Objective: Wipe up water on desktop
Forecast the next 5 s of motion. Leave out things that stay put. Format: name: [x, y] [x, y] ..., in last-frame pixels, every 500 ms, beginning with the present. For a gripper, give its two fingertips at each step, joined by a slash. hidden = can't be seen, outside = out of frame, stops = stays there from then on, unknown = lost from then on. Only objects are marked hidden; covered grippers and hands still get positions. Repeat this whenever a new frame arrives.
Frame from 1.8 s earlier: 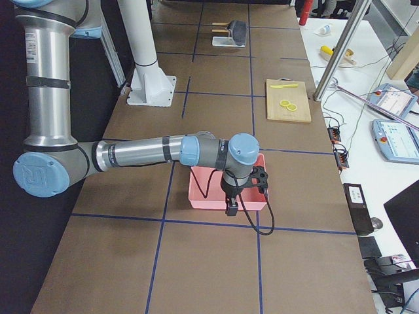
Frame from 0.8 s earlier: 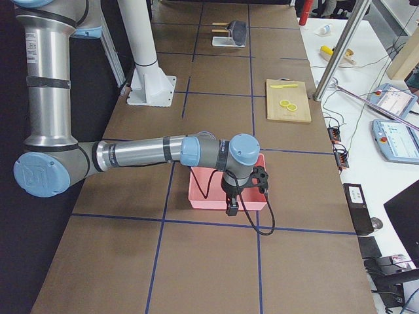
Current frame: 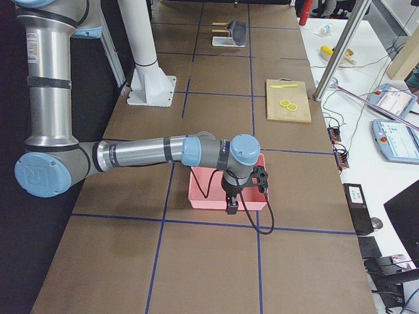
gray cloth: [238, 32] [238, 32] [238, 32] [238, 32] [238, 32] [239, 32] [239, 33] [237, 50] [233, 62] [233, 69] [234, 74]
robot's left gripper: [237, 6]/[236, 10] [238, 13]/[237, 18] [238, 18]/[236, 23] [237, 23]/[236, 25] [236, 24]/[236, 25] [235, 25]/[235, 25] [241, 23]/[241, 24] [238, 39]/[238, 39] [232, 53]/[232, 53] [231, 56]/[231, 56] [233, 63]/[233, 63]
robot's right gripper: [226, 188]/[228, 211] [226, 188]/[230, 210] [226, 188]/[230, 210] [226, 188]/[229, 210] [226, 188]/[229, 210] [227, 187]/[230, 209] [228, 179]/[233, 201] [229, 162]/[235, 182] [234, 134]/[240, 152] [234, 112]/[241, 127] [232, 94]/[239, 109]

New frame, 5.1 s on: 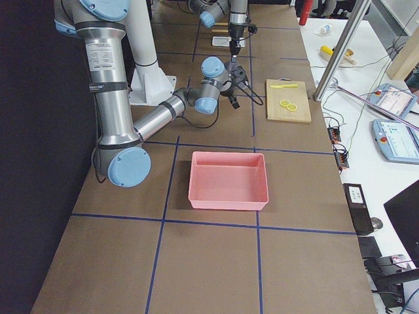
gray cloth: [234, 75] [233, 78] [232, 81] [230, 83] [228, 83] [227, 83] [227, 84] [227, 85] [228, 87] [232, 97] [236, 110]
robot's left gripper: [234, 64]/[234, 64] [235, 70]/[235, 70] [231, 72]/[231, 72] [228, 71]/[228, 71] [224, 71]/[224, 71] [221, 72]/[222, 72] [221, 72]/[221, 72] [221, 72]/[221, 73] [221, 68]/[226, 71] [235, 56]/[241, 59] [245, 49]/[249, 52]
robot's right gripper: [231, 92]/[238, 106] [222, 77]/[229, 90] [215, 72]/[223, 84] [216, 74]/[223, 85] [217, 75]/[224, 86] [216, 75]/[223, 85] [218, 78]/[223, 85] [221, 82]/[222, 83] [222, 83]/[222, 84] [223, 92]/[223, 92] [233, 106]/[233, 107]

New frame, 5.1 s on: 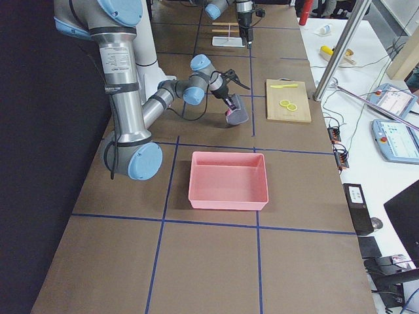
gray cloth: [237, 112] [229, 113] [221, 114] [218, 116] [218, 119] [217, 120] [216, 114] [216, 103] [218, 116] [221, 127] [225, 137]
robot's left gripper: [246, 48]/[250, 51] [251, 41]/[255, 45] [257, 30]/[260, 34] [260, 21]/[262, 25] [261, 18]/[263, 22] [261, 15]/[262, 19] stops
robot's right gripper: [234, 109]/[235, 110] [229, 128]/[229, 129] [219, 115]/[219, 115] [215, 97]/[215, 97] [218, 112]/[218, 112] [218, 127]/[219, 127] [216, 109]/[216, 109] [215, 97]/[215, 97] [219, 113]/[219, 114] [222, 123]/[222, 123] [230, 125]/[230, 126]

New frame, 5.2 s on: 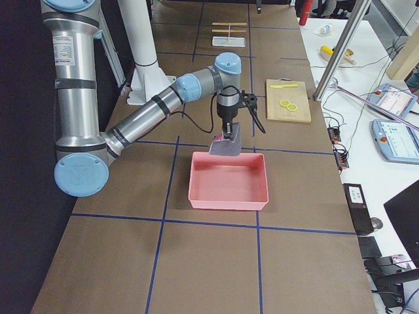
gray cloth: [227, 142] [225, 157] [224, 171] [222, 186] stops
robot's left gripper: [259, 11]/[260, 16] [259, 8]/[259, 14] [258, 7]/[258, 13] [257, 7]/[257, 13] outside/[250, 5] outside outside outside outside/[236, 1] stops
robot's right gripper: [227, 137]/[227, 138] [223, 166]/[223, 167] [223, 173]/[224, 175] [221, 166]/[223, 178] [228, 161]/[230, 180] [229, 176]/[230, 197] [223, 189]/[223, 212] stops

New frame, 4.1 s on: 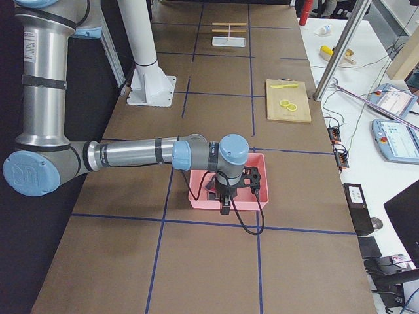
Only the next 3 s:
robot's right gripper: [222, 189]/[223, 211] [222, 189]/[223, 211] [221, 189]/[222, 211] [221, 190]/[222, 212] [220, 192]/[220, 214] [221, 191]/[222, 212] [224, 181]/[227, 202]

